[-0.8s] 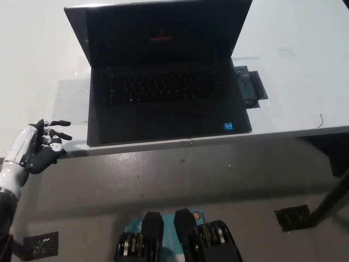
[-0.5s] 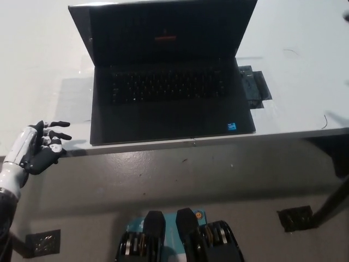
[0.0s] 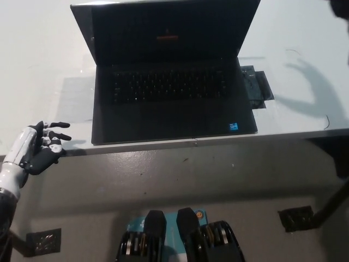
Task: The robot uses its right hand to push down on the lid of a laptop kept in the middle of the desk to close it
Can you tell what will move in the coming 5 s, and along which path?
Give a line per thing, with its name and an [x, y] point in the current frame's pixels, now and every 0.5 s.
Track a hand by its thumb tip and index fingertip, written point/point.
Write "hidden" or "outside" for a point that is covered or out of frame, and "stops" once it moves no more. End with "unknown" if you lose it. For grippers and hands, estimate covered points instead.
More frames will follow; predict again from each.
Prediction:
gray laptop: [168, 68] [168, 68] [167, 68] [167, 69] [169, 80] [168, 91] [167, 99] stops
left robot hand: [65, 152]/[70, 126] [68, 149]/[73, 122] [71, 145]/[79, 117] [74, 141]/[81, 114] [73, 139]/[80, 113] [72, 139]/[79, 112] [71, 138]/[78, 111] [70, 133]/[79, 106] [70, 134]/[78, 106] [67, 133]/[75, 106] [63, 132]/[71, 104]
right robot hand: outside outside outside [190, 18]/[204, 0] [195, 44]/[201, 1] [213, 87]/[222, 50] [228, 125]/[238, 94] [222, 132]/[234, 102] [227, 135]/[239, 106] [300, 128]/[322, 85] [312, 169]/[333, 143]

